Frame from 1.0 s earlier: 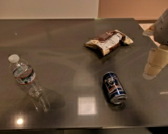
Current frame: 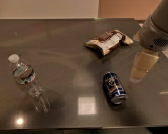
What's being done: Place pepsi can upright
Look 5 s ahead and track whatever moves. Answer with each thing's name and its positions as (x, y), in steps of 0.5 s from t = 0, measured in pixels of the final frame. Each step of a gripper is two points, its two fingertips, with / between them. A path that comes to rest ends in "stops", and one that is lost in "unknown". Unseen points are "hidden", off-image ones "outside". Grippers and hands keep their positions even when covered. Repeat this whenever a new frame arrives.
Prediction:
robot gripper: (134, 81)/(134, 39) (123, 81)/(127, 42) (113, 83)/(122, 45) (104, 86)/(119, 49) (100, 89)/(120, 55) (98, 89)/(123, 60) (98, 86)/(127, 62) (97, 84)/(131, 65) (98, 86)/(133, 68) (100, 89)/(127, 75) (102, 86)/(121, 75)

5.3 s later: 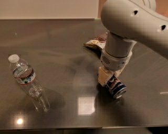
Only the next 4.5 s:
blue pepsi can: (112, 84) (107, 74) (102, 66) (101, 64) (99, 65) (98, 67) (97, 69) (96, 71) stops
robot gripper: (103, 85)/(117, 75) (98, 75)/(109, 66) (94, 69)/(104, 60) (93, 67)/(101, 57) (93, 67)/(99, 56) (93, 70)/(98, 57) (93, 73)/(97, 59) (93, 76)/(97, 61) (93, 76)/(97, 63) (93, 77)/(98, 63)

